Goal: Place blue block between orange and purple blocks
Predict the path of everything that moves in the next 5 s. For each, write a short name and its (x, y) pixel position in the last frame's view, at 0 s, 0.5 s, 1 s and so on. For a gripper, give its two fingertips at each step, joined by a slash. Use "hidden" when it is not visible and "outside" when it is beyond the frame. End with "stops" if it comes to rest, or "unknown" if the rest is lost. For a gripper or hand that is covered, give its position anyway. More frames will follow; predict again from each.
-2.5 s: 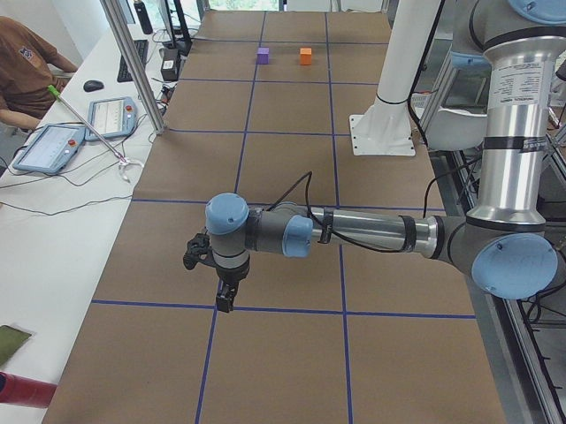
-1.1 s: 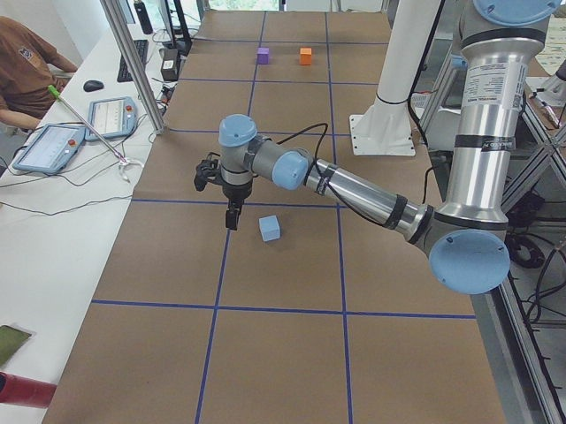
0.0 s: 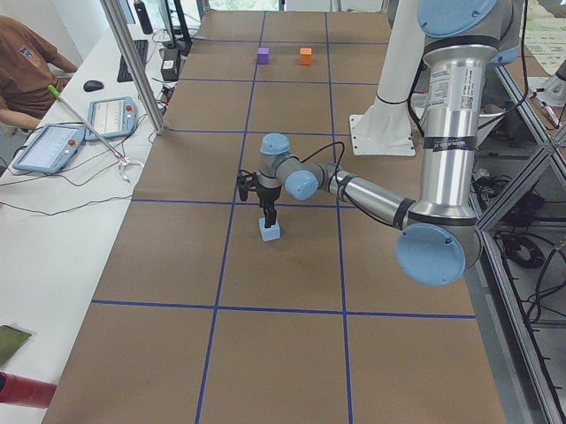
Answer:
light blue block: (270, 228) (270, 228) (270, 225) (268, 194) (266, 163) (268, 132) (266, 125) (267, 123) (272, 126) stops
robot's left gripper: (267, 228)/(263, 209) (274, 233)/(270, 215) (275, 235)/(272, 220) (273, 228)/(272, 218) (266, 186)/(265, 176) (272, 135)/(273, 126) (269, 120)/(271, 113) (271, 128)/(272, 122) (275, 131)/(277, 124) (273, 129)/(276, 117) (256, 122)/(257, 106)
robot's right gripper: (283, 7)/(281, 0) (283, 6)/(282, 0) (283, 6)/(281, 0) (283, 6)/(281, 0) (281, 5)/outside (280, 7)/(280, 2) (277, 8)/(277, 4) (274, 6)/(275, 2) (265, 3)/outside outside (258, 19)/(260, 13)

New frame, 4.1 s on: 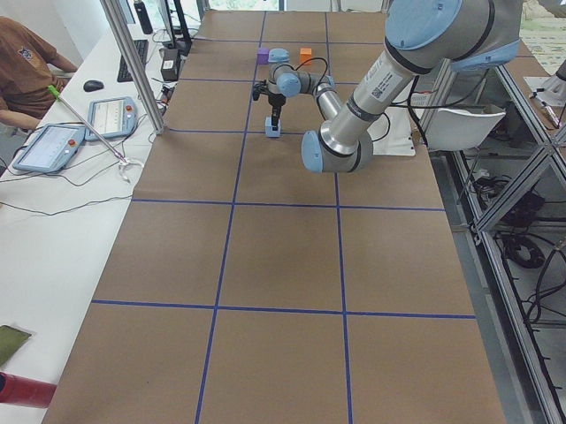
light blue block: (272, 127) (273, 127) (273, 127) (273, 127) (273, 127) (273, 127) (274, 124) (275, 117) (276, 110) (273, 80) (268, 41)
robot's left gripper: (275, 131)/(277, 124) (271, 127)/(274, 114) (252, 126)/(254, 111) (238, 164)/(242, 146) (230, 191)/(235, 172) (226, 205)/(234, 185) (226, 208)/(233, 187) (226, 208)/(233, 188) (226, 209)/(233, 188) (224, 223)/(233, 201) (217, 259)/(229, 233)
robot's right gripper: (263, 2)/outside outside (260, 28)/(262, 21) (268, 79)/(271, 69) (271, 117)/(273, 105) (271, 128)/(274, 116) (273, 133)/(275, 121) (273, 133)/(274, 125) (273, 128)/(275, 120) (275, 82)/(276, 76) (267, 41)/(267, 35)

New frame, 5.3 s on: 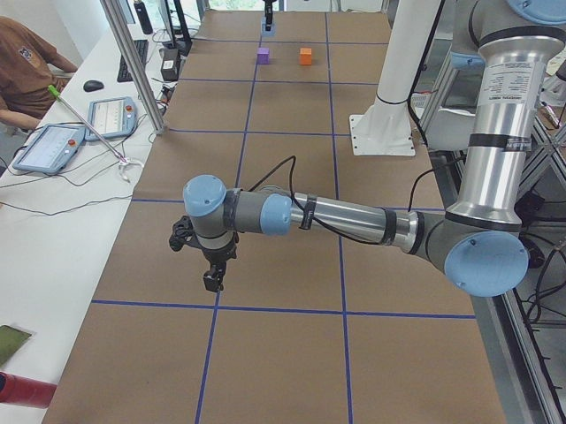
light blue block: (268, 27) (272, 34) (275, 41) (280, 48) (284, 53) stops
robot's left gripper: (220, 288)/(233, 259) (226, 307)/(238, 278) (224, 305)/(236, 276) stops
robot's right gripper: (268, 33)/(267, 27) (274, 36)/(273, 31) (276, 46)/(276, 41) (282, 55)/(281, 50) (284, 59)/(284, 53) (284, 60)/(284, 54) (283, 60)/(283, 52) (281, 54)/(281, 45) (273, 22)/(271, 14) (278, 6)/outside (283, 7)/(281, 1)

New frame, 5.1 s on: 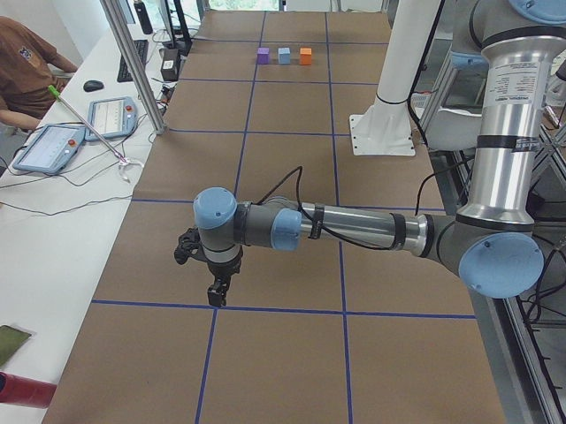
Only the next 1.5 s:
robot's left gripper: (222, 303)/(235, 274) (226, 306)/(238, 276) (234, 314)/(245, 283) (234, 314)/(245, 283)

